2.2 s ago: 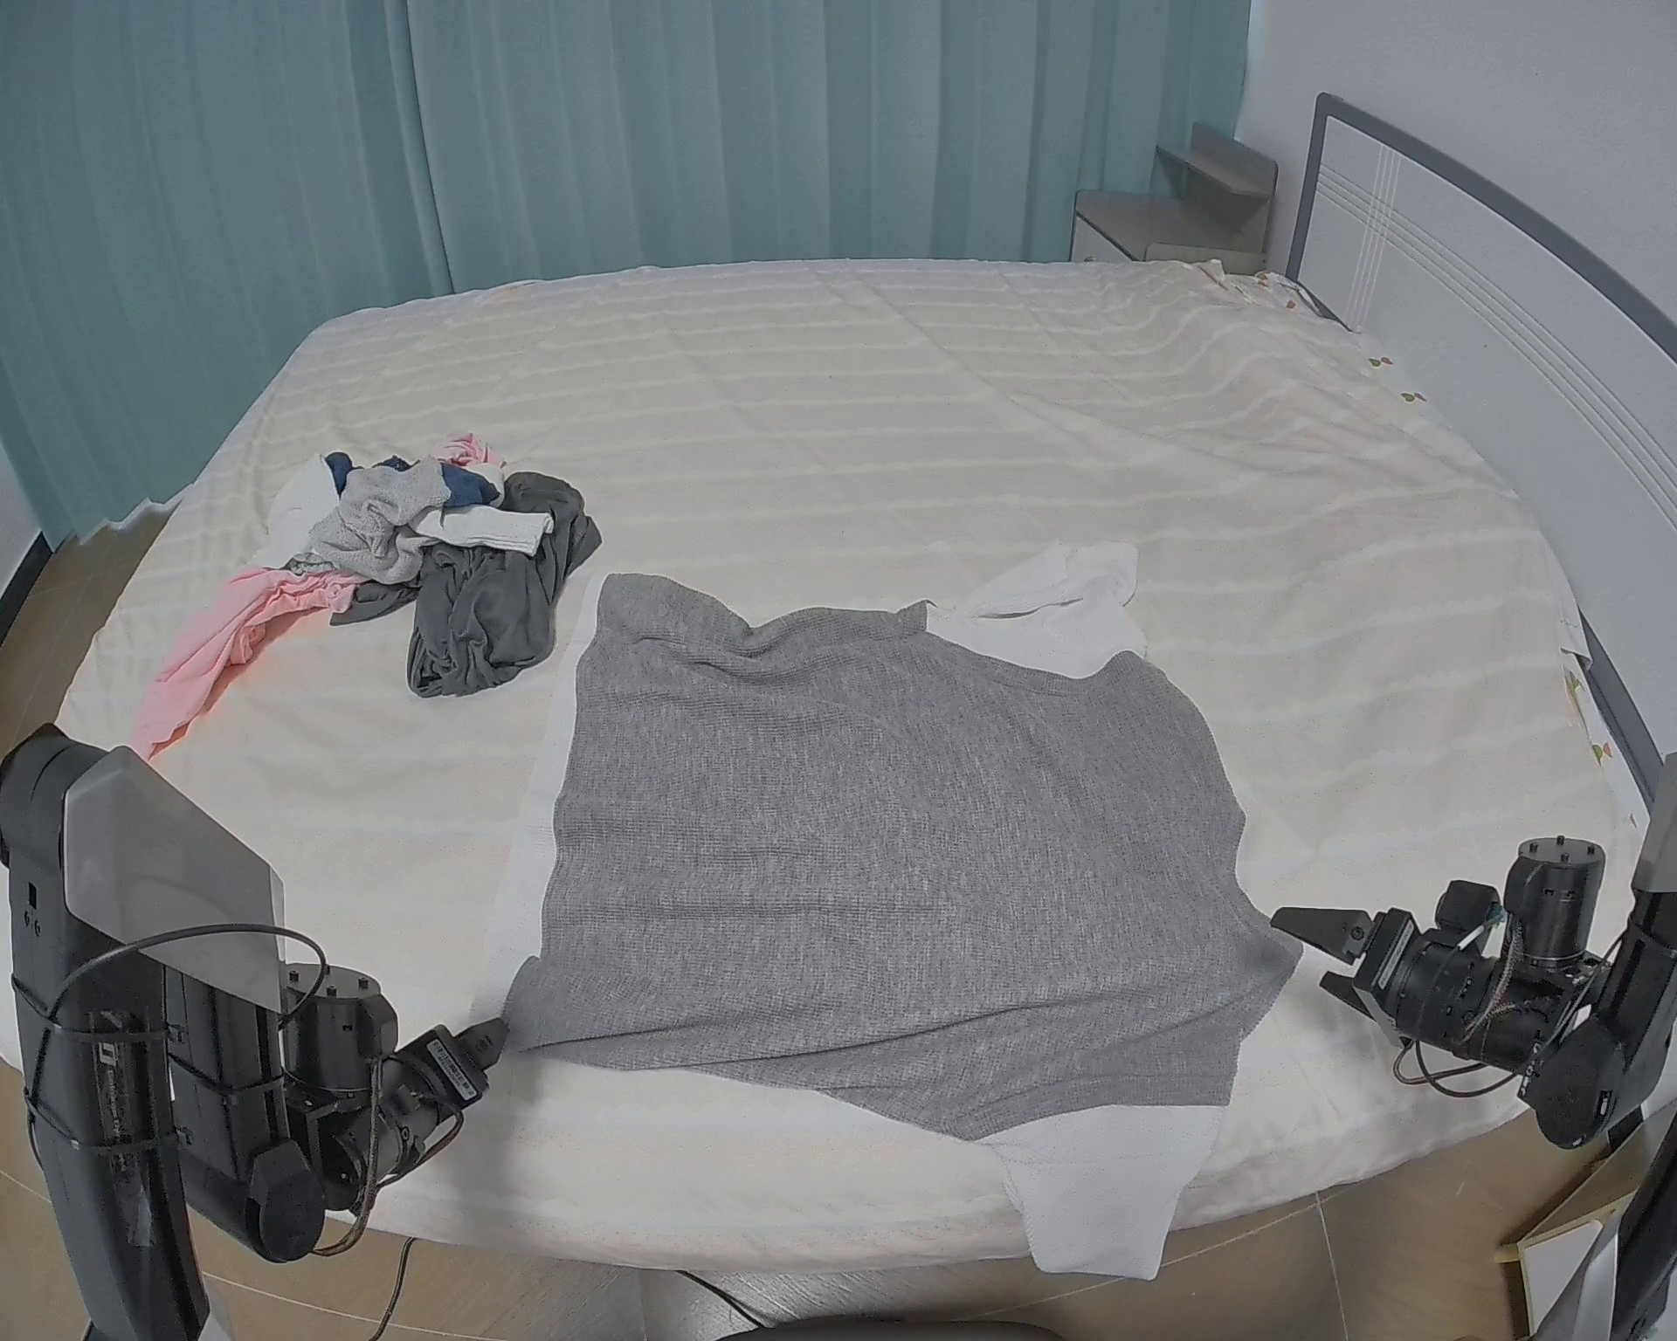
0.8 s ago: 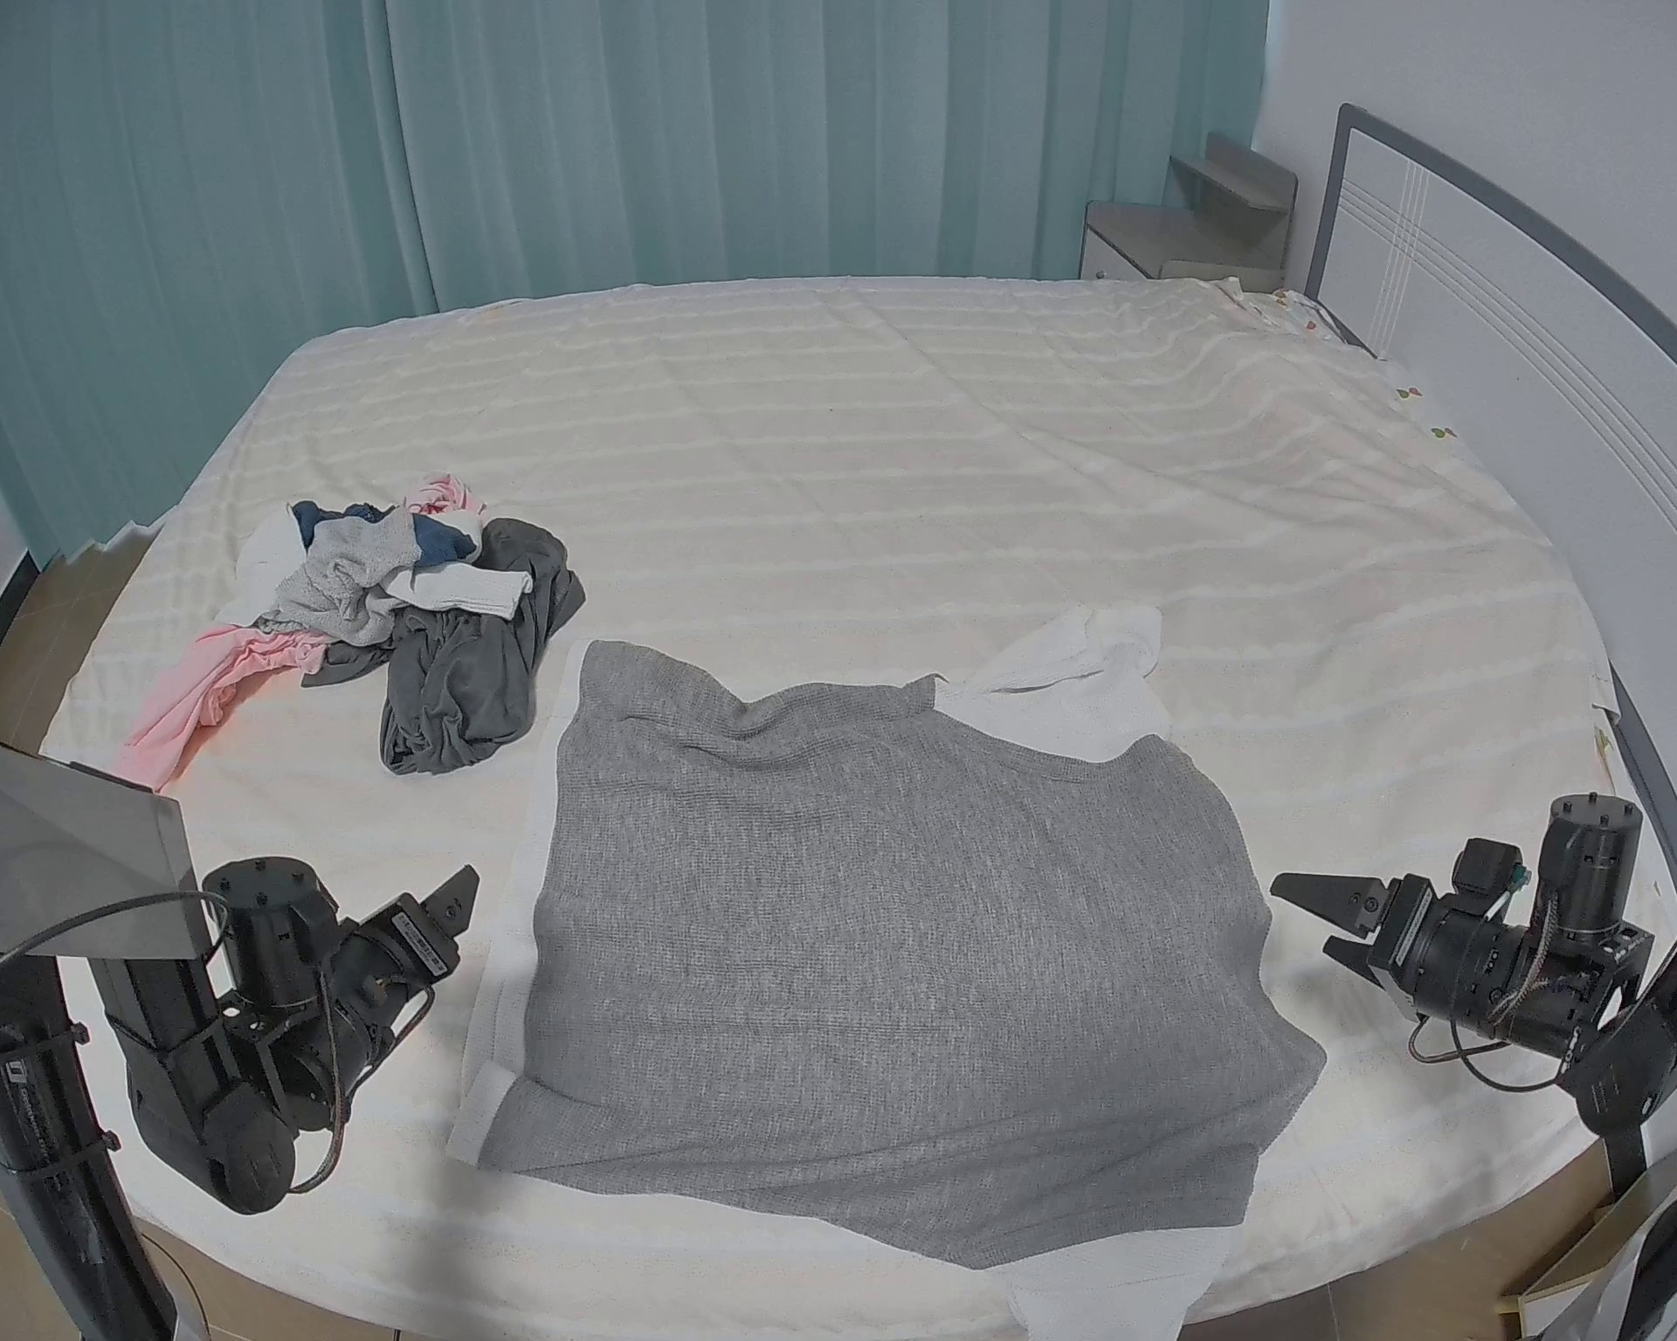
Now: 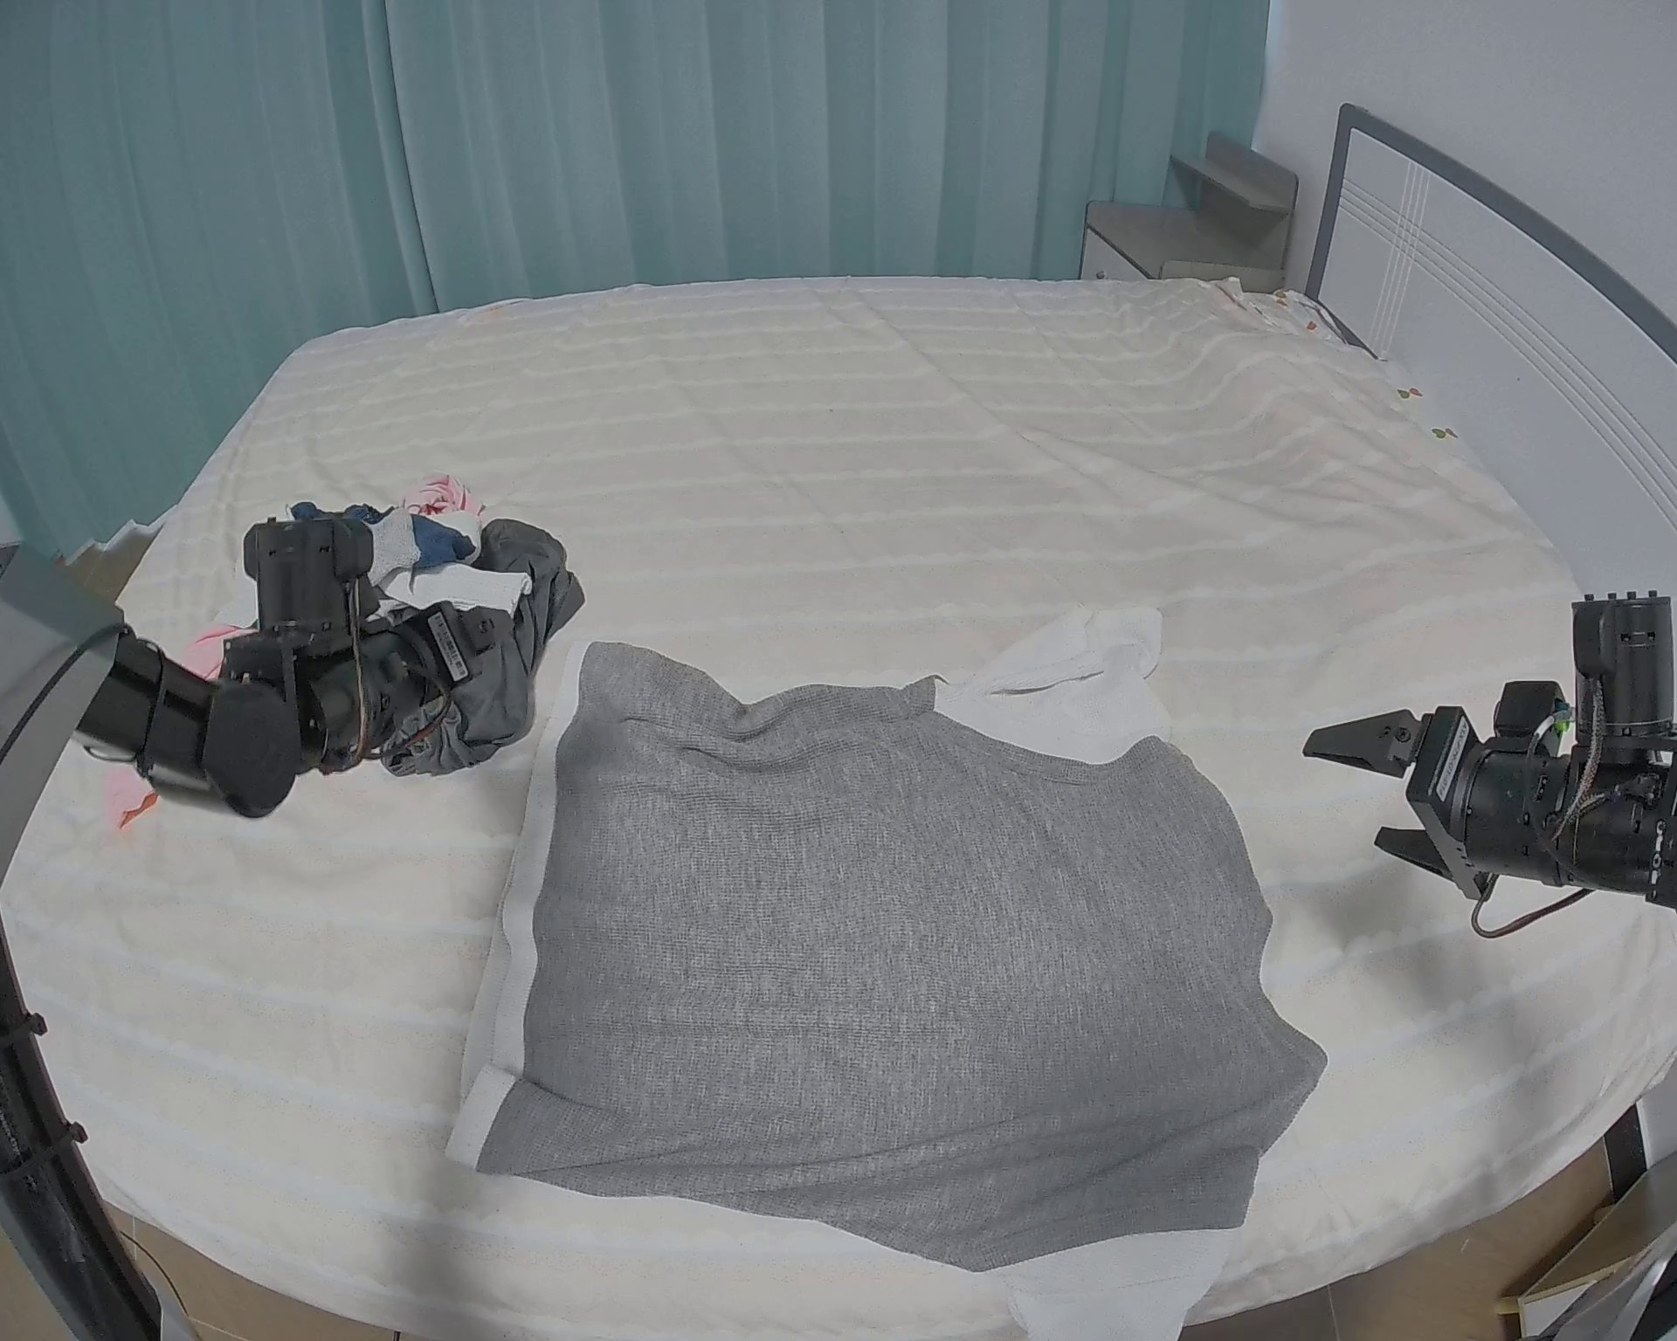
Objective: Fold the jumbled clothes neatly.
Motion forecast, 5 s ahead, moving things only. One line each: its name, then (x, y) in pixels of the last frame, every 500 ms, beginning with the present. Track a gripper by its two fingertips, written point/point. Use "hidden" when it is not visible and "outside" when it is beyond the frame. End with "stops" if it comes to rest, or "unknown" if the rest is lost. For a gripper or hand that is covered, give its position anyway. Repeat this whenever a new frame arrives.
gray T-shirt with white sleeves: (907, 969) (907, 969) (906, 976) (904, 1004) stops
robot's left gripper: (398, 666)/(496, 610) (429, 636)/(527, 554) (453, 642)/(549, 546) (461, 622)/(558, 523) (480, 694)/(579, 606) (485, 747)/(576, 669) (484, 776)/(570, 700) (502, 808)/(585, 736) (526, 819)/(604, 744) (572, 806)/(575, 803) (526, 797)/(530, 794)
robot's right gripper: (1307, 736)/(1375, 827) (1315, 740)/(1385, 833) (1306, 753)/(1378, 844) (1307, 763)/(1380, 852) (1307, 762)/(1380, 852) (1312, 760)/(1384, 850) (1313, 760)/(1385, 850) (1304, 771)/(1377, 860) (1305, 772)/(1378, 860) (1307, 782)/(1379, 869) (1307, 788)/(1379, 875)

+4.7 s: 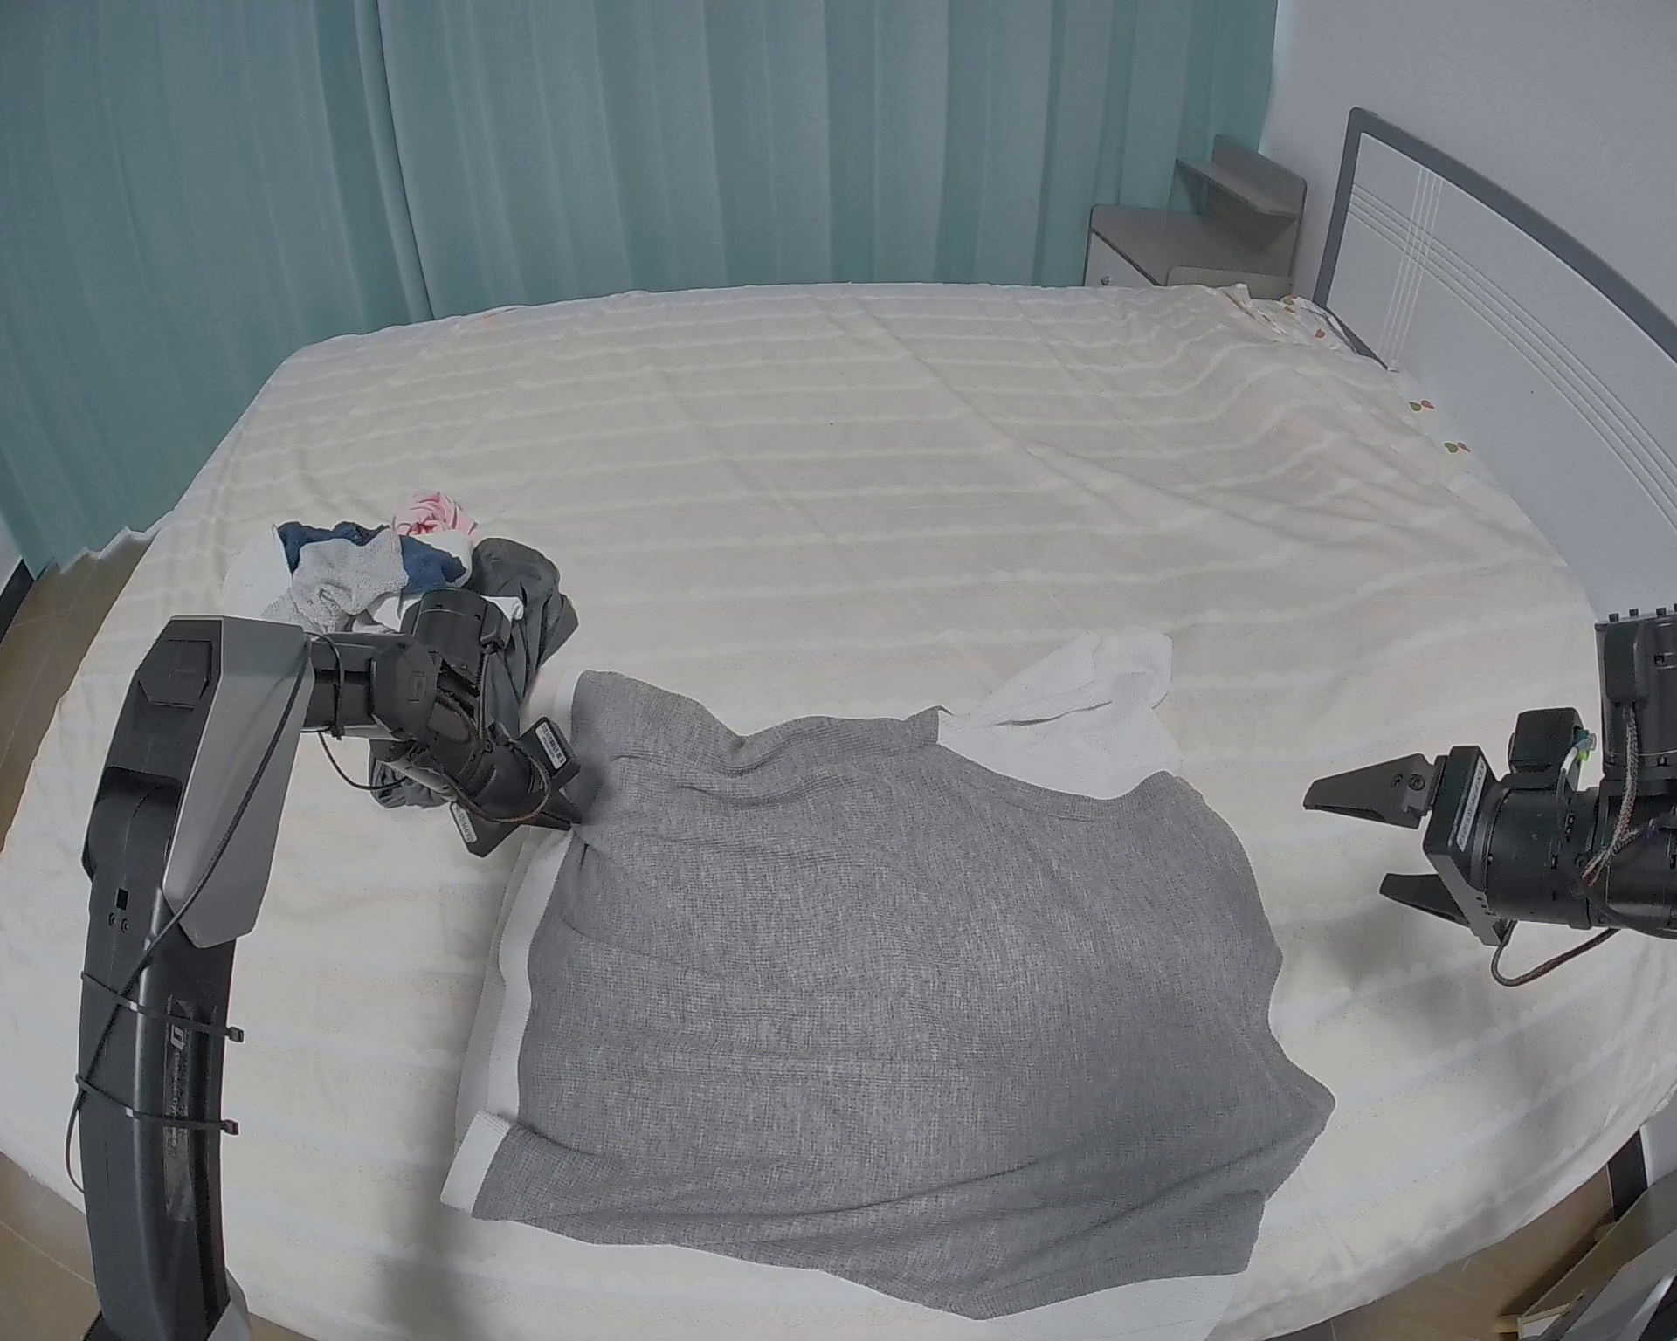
robot's left gripper: (558, 809)/(561, 806) (506, 787)/(509, 783) (481, 778)/(484, 775) (472, 777)/(475, 774) (466, 765)/(468, 762) (444, 789)/(493, 739) (422, 886)/(513, 803) (391, 919)/(506, 828) (351, 784)/(453, 712) (366, 917)/(467, 894) (393, 1044)/(497, 1042)
robot's right gripper: (1307, 787)/(1379, 873) (1307, 790)/(1379, 876) (1306, 801)/(1379, 886) (1306, 818)/(1379, 900) (1303, 831)/(1377, 912) (1307, 837)/(1380, 916) (1312, 846)/(1384, 925) (1323, 847)/(1392, 926) (1334, 840)/(1399, 926) (1337, 854)/(1401, 939) (1344, 881)/(1407, 964)

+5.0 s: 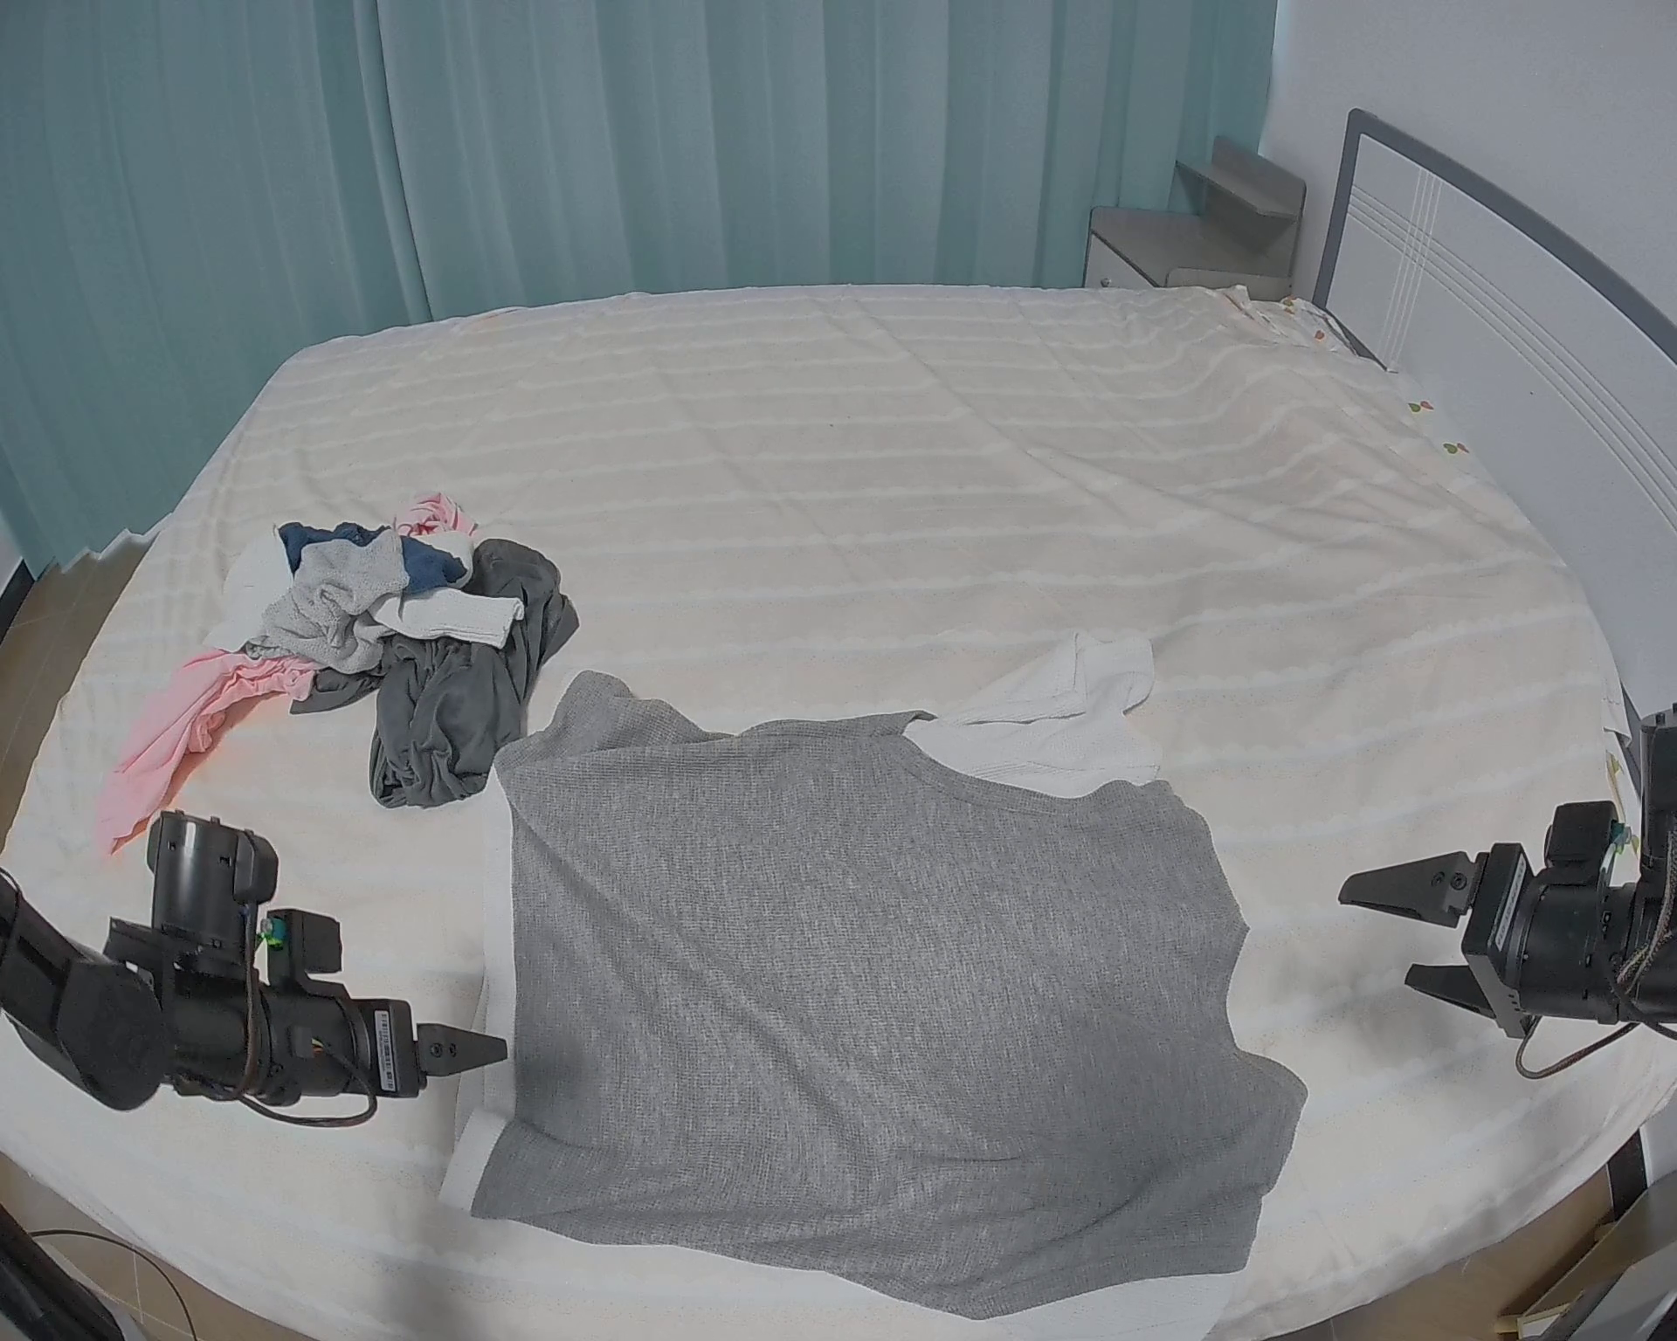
robot's left gripper: (393, 1044)/(497, 1042) (442, 1099)/(549, 1081) (467, 1101)/(575, 1079) (526, 1101)/(541, 1097) (499, 1087)/(505, 1086) (435, 1060)/(440, 1058) (398, 1064)/(403, 1062) (371, 1074)/(376, 1072) (356, 1092)/(361, 1090) (329, 1111)/(390, 1077) (305, 1163)/(388, 1101)
robot's right gripper: (1344, 881)/(1407, 964) (1349, 890)/(1410, 972) (1352, 887)/(1412, 969) (1352, 887)/(1412, 970) (1351, 898)/(1412, 979) (1350, 909)/(1411, 988) (1347, 942)/(1410, 1016) (1344, 968)/(1408, 1039) (1338, 980)/(1404, 1050) (1333, 1018)/(1401, 1082) (1353, 1091)/(1416, 1145)

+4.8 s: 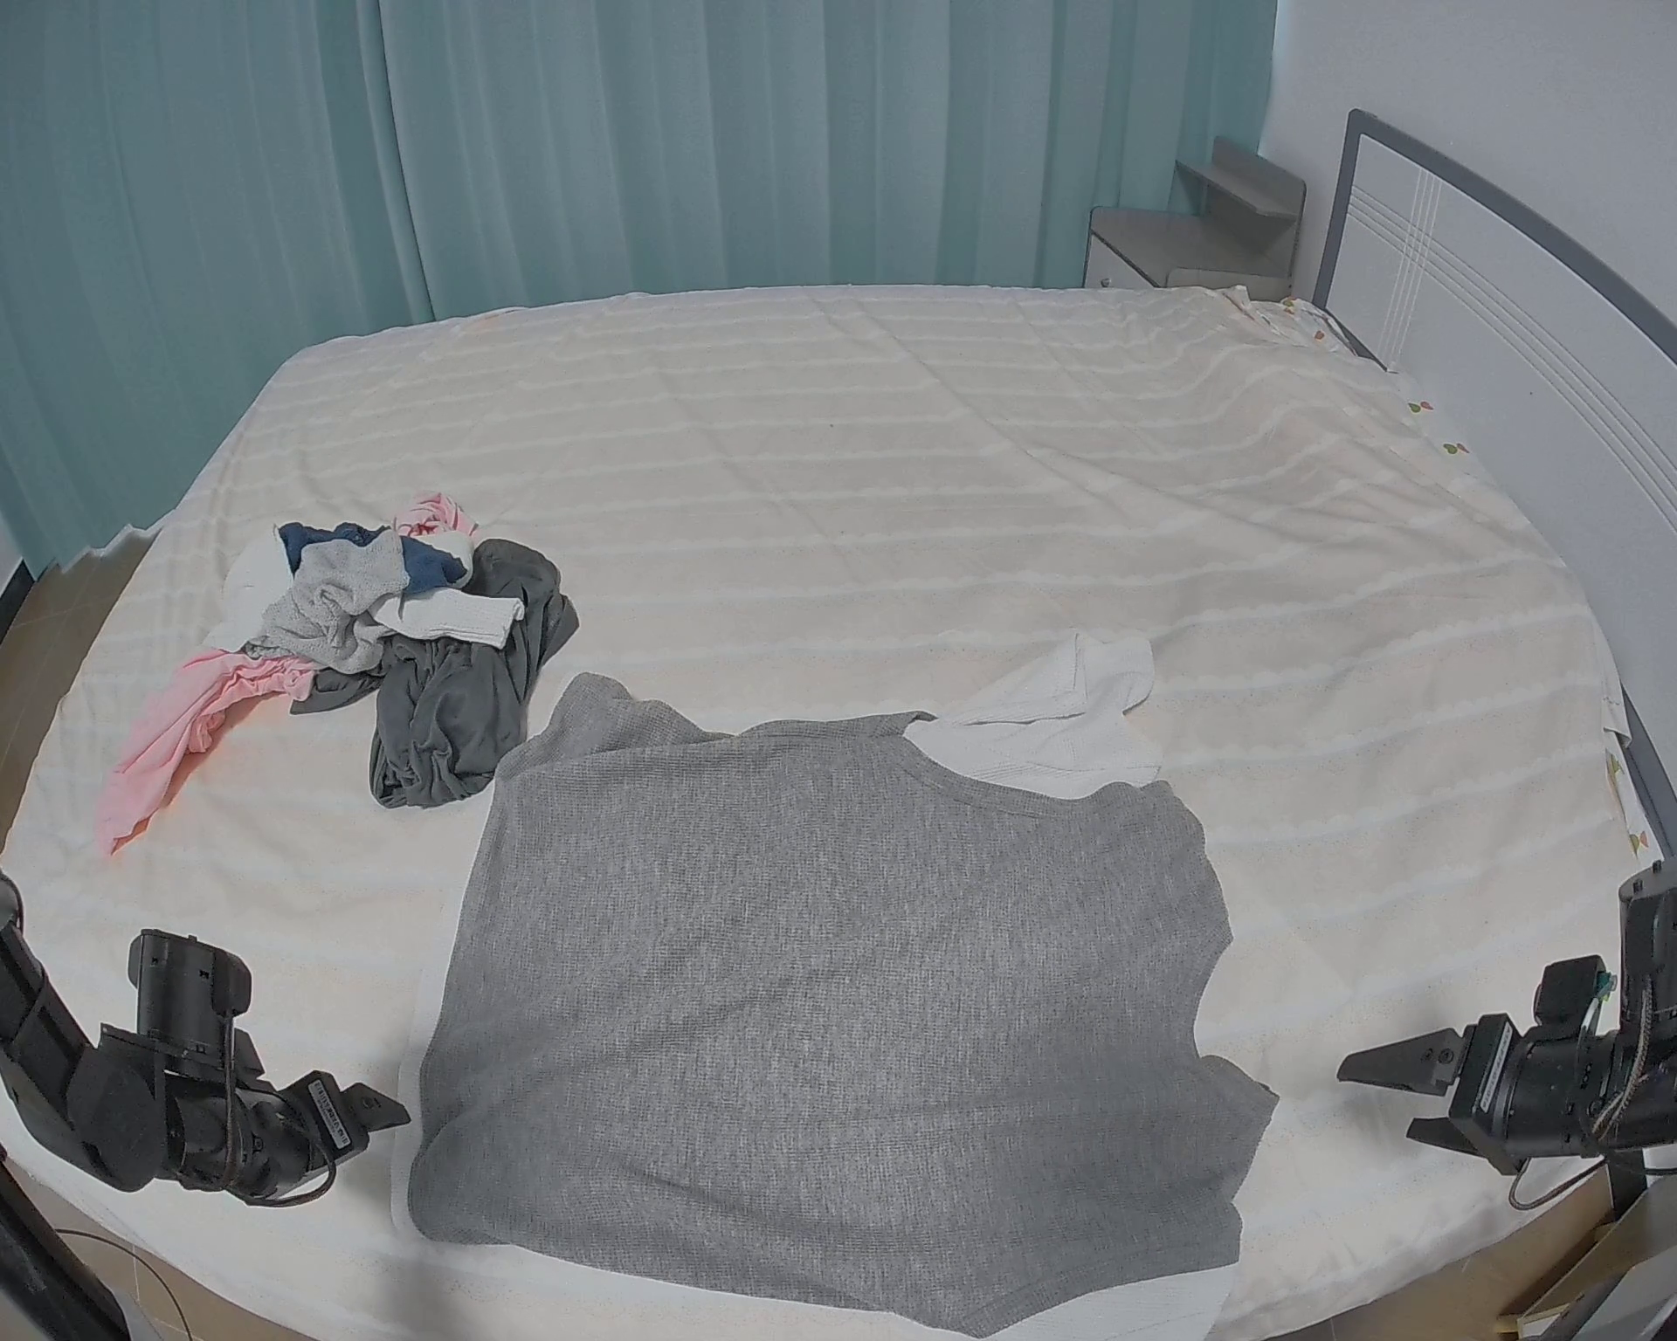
gray T-shirt with white sleeves: (854, 1008) (857, 956) (860, 903) (862, 861) (862, 854) (862, 854) (862, 854) (862, 855) (860, 857) (855, 864) (842, 880)
robot's left gripper: (308, 1166)/(395, 1111) (312, 1172)/(394, 1106) (346, 1194)/(431, 1126) (380, 1153)/(454, 1069) (443, 1129)/(506, 1030) (437, 1097)/(480, 987) (437, 1053)/(478, 944) (451, 1039)/(494, 932) (470, 1005)/(473, 999) (439, 1069)/(442, 1064) (414, 1105)/(418, 1101)
robot's right gripper: (1344, 1064)/(1409, 1122) (1361, 1108)/(1422, 1158) (1364, 1128)/(1424, 1175) (1368, 1158)/(1427, 1201) stops

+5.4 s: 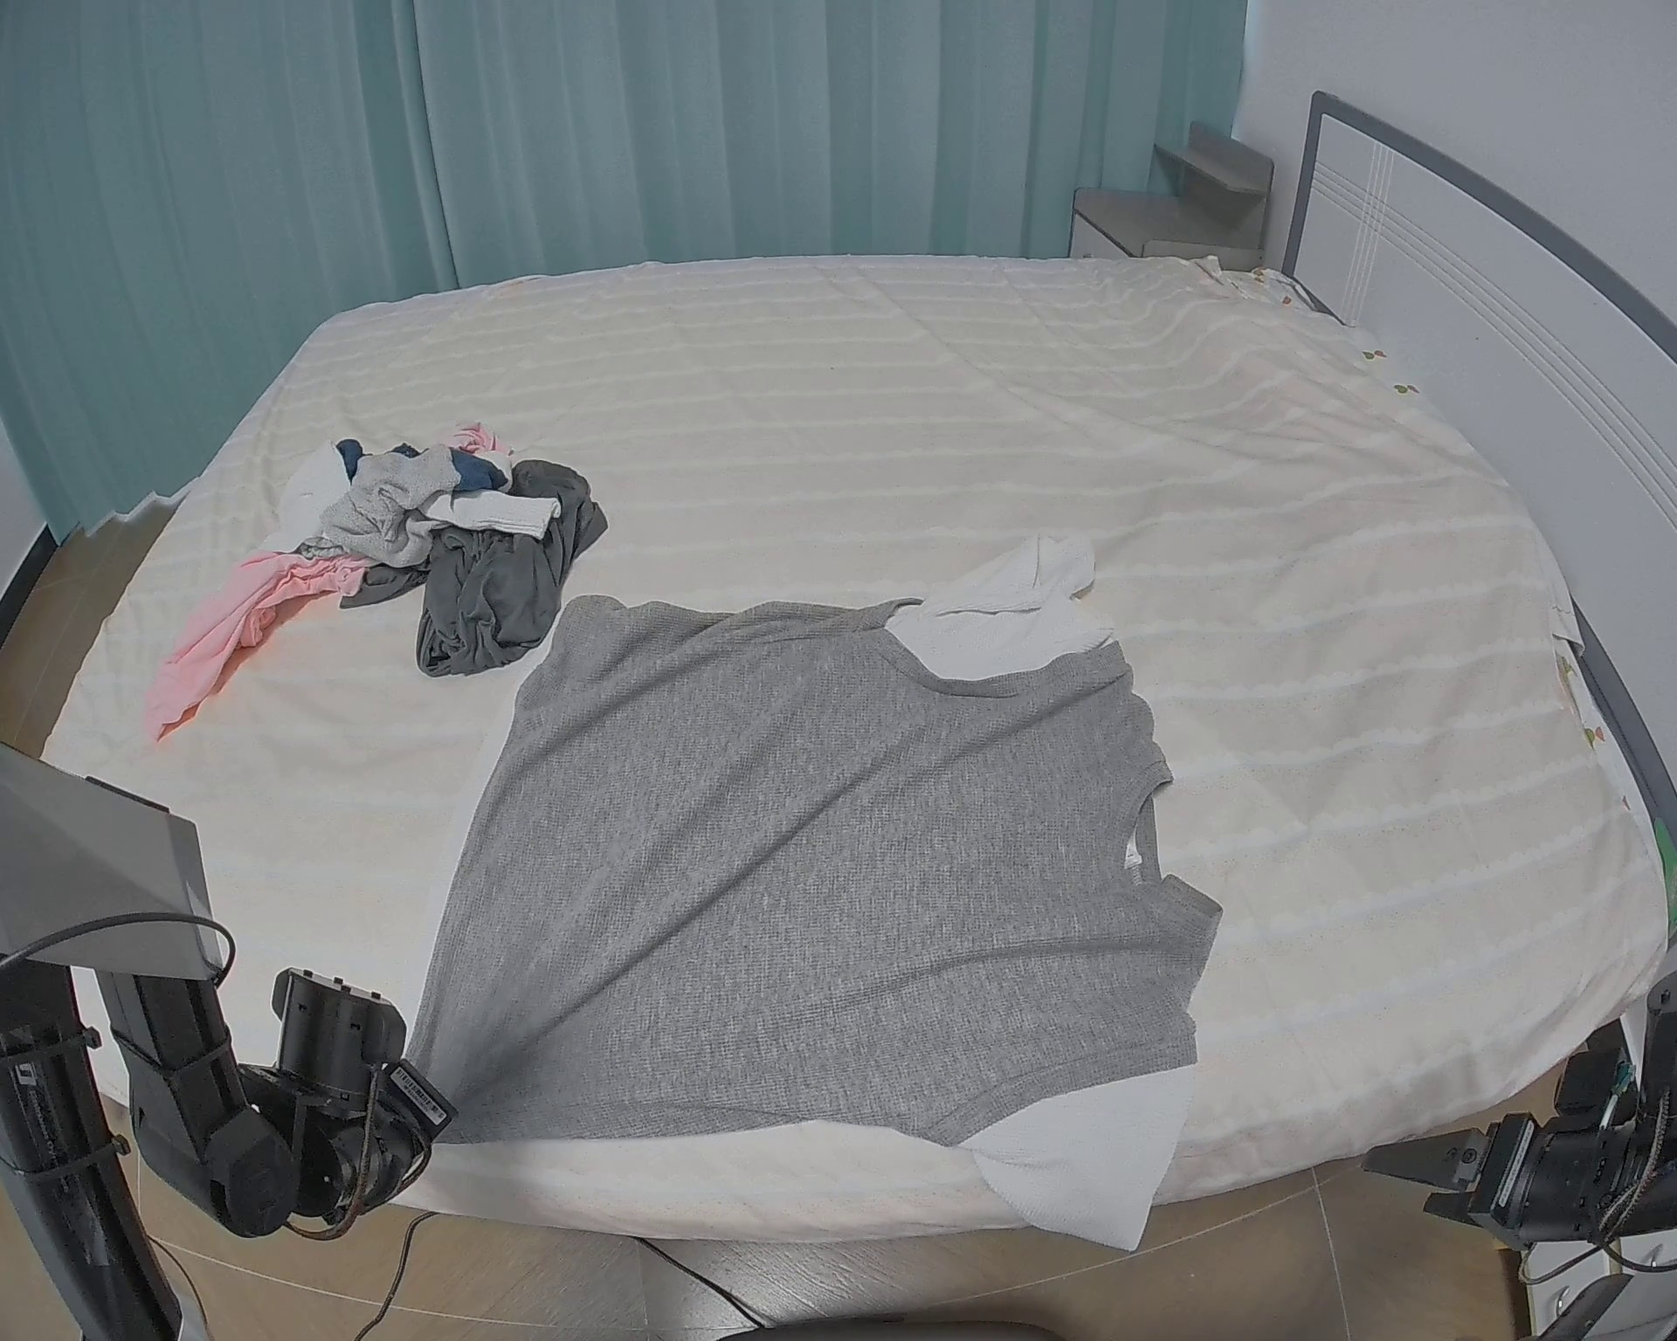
gray T-shirt with white sleeves: (838, 888) (838, 888) (838, 888) (838, 888) (838, 888) (838, 914) (833, 1003) (829, 1047) (827, 1065) (825, 1082) (825, 1082)
robot's left gripper: (411, 1121)/(415, 1117) (409, 1105)/(412, 1100) (409, 1107)/(424, 1090) (344, 1114)/(426, 1040) (295, 969)/(377, 877) (348, 844)/(413, 701) (358, 831)/(425, 684) (355, 851)/(418, 700) (369, 905)/(437, 760) (367, 917)/(434, 772) (363, 931)/(430, 786)
robot's right gripper: (1368, 1147)/(1426, 1190) (1368, 1146)/(1426, 1189) (1367, 1145)/(1425, 1189) (1366, 1146)/(1425, 1189) (1360, 1145)/(1422, 1188) (1341, 1001)/(1404, 1067) (1203, 779)/(1277, 873) (1050, 640)/(1114, 757) (993, 653)/(1058, 761) (977, 678)/(1044, 781) (970, 693)/(1034, 793)

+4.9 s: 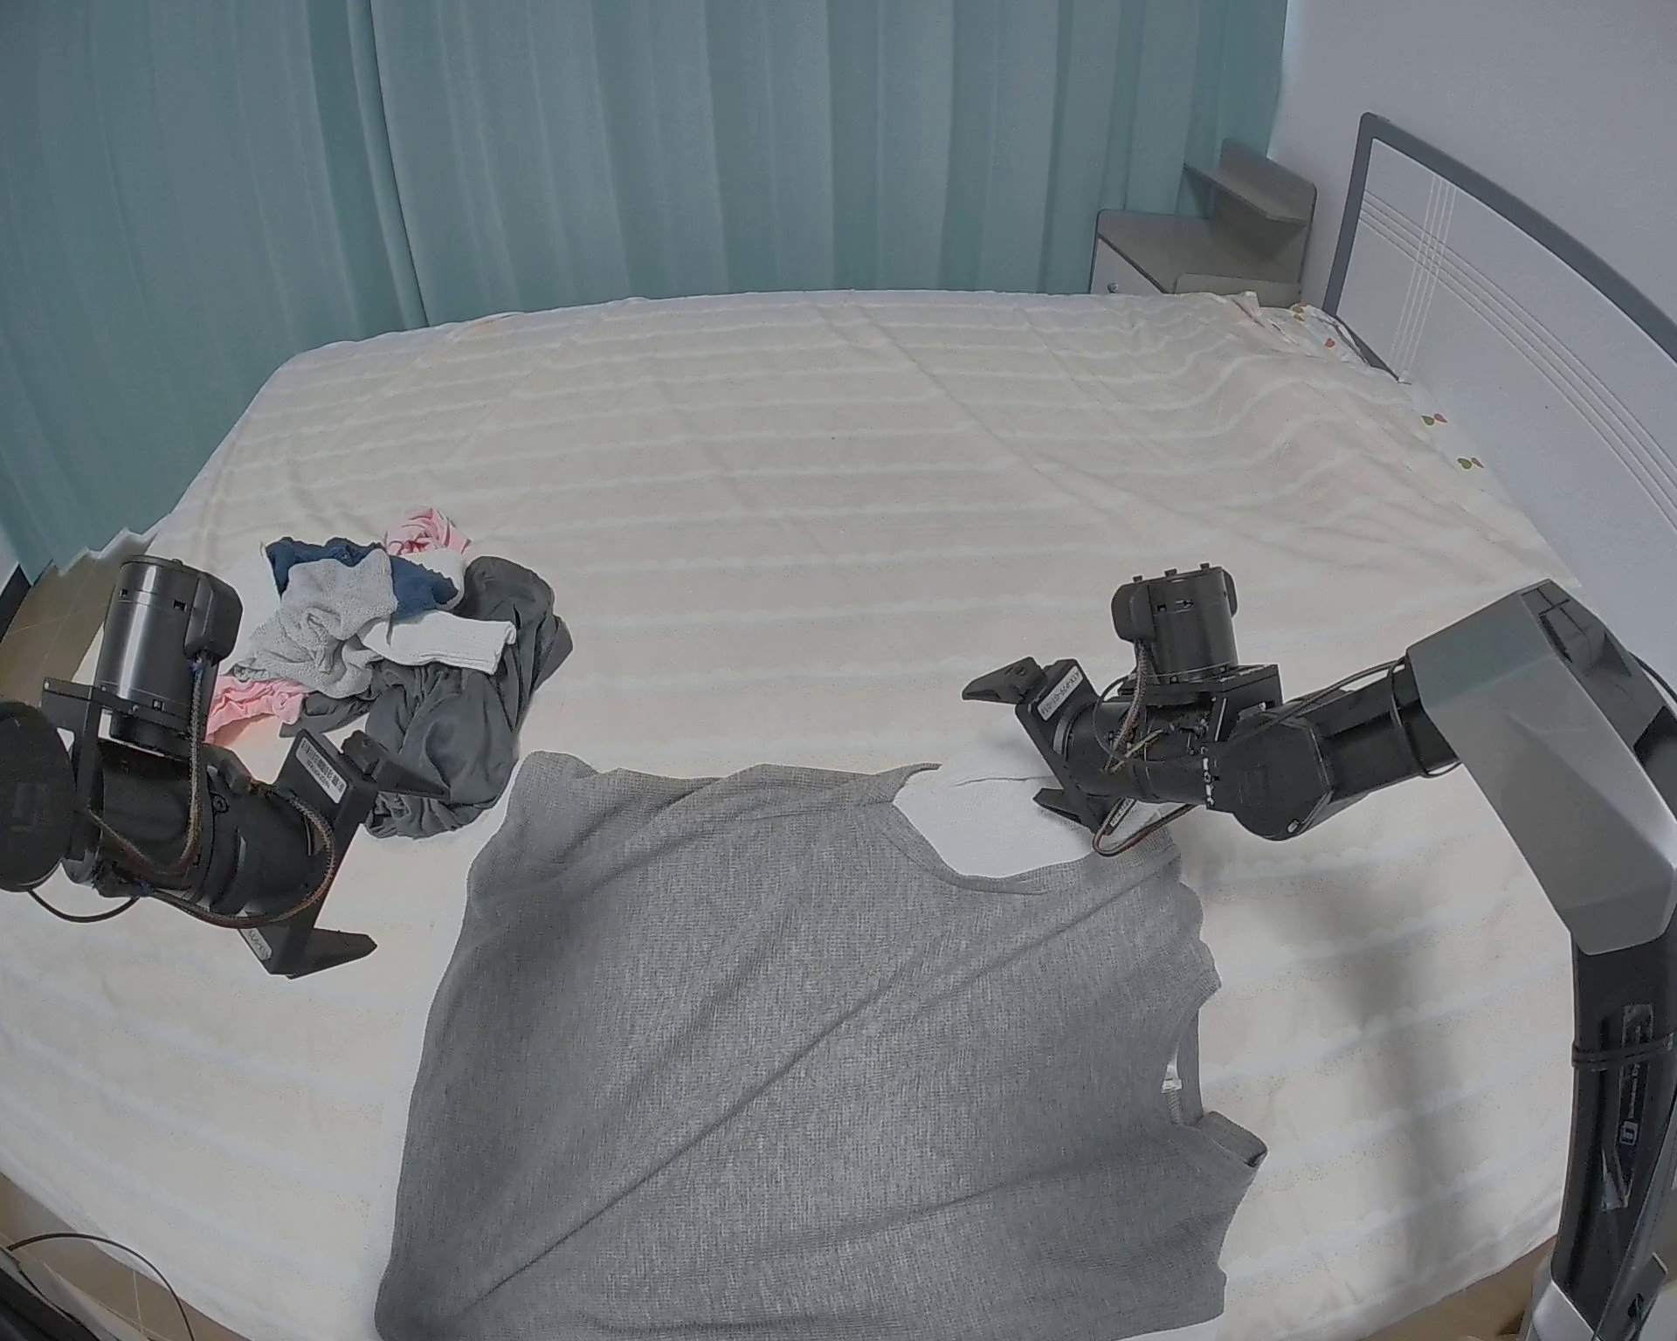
robot's right gripper: (967, 690)/(1032, 789) (975, 683)/(1035, 781) (979, 667)/(1037, 763) (942, 620)/(995, 720) (918, 632)/(971, 732) (897, 588)/(948, 696) (873, 652)/(941, 757) (996, 612)/(1068, 698) (1002, 643)/(1076, 722) (990, 664)/(1064, 742) (950, 634)/(1020, 716)

